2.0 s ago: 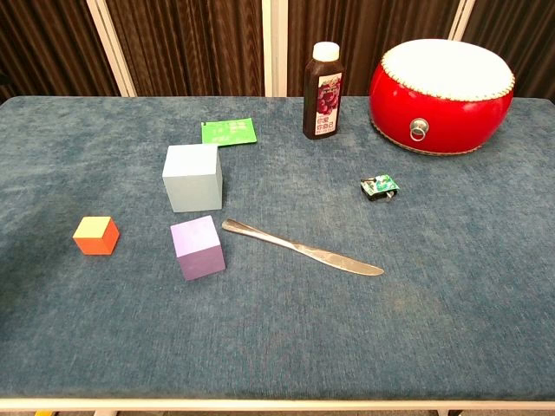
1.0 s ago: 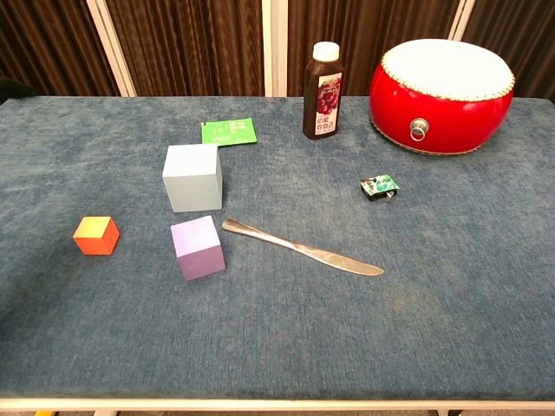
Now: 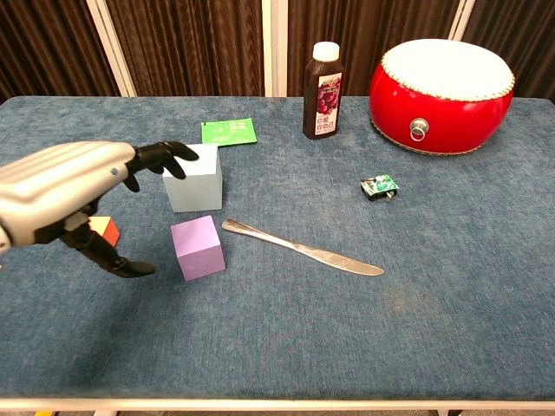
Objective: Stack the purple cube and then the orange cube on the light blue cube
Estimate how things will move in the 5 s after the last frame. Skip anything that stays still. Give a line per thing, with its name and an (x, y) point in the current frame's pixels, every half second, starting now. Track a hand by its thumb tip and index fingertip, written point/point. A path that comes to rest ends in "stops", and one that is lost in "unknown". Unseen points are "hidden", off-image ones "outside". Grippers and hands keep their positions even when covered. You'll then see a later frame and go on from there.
purple cube: (198, 248) (198, 248) (198, 248) (197, 247) (196, 245) (166, 206) (166, 158) (172, 127) (188, 138) (194, 138) (193, 141)
five-fingered robot hand: (154, 270)/(198, 158) (167, 273)/(203, 180) (182, 275)/(213, 194) (191, 271)/(217, 200) (192, 263)/(212, 207) (160, 224)/(182, 165) (154, 172)/(191, 120) (159, 138)/(195, 94) (175, 147)/(213, 110) (183, 146)/(218, 111) (181, 150)/(216, 114)

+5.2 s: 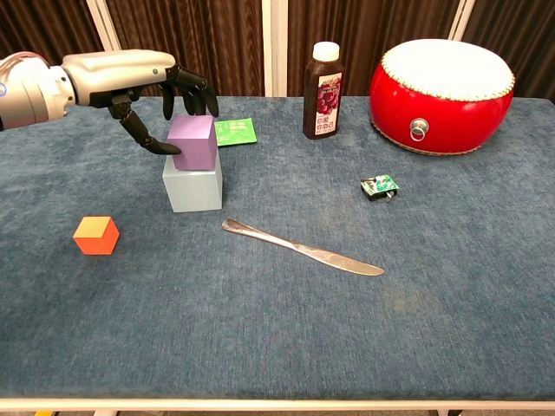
five-fingered robot hand: (180, 152)/(216, 115) (175, 154)/(210, 119) (177, 160)/(217, 115) (144, 155)/(195, 72) (58, 199)/(103, 107) (72, 238)/(126, 156) (75, 252)/(124, 178) (83, 259)/(130, 188) (90, 257)/(133, 192) (97, 252)/(135, 195) (100, 243)/(132, 195)

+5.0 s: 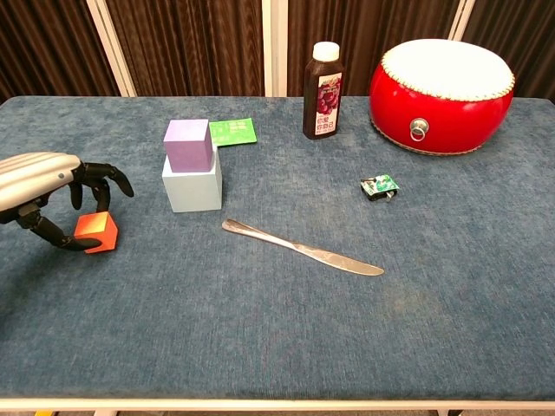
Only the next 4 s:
orange cube: (96, 232) (74, 164) (101, 103) (159, 95) (188, 108) (185, 114) stops
five-fingered robot hand: (101, 243)/(132, 195) (78, 175)/(110, 125) (106, 114)/(141, 66) (163, 106)/(202, 62) (192, 116)/(229, 76) (189, 123)/(226, 84) (190, 126)/(225, 88) (150, 122)/(191, 71) (100, 116)/(150, 49)

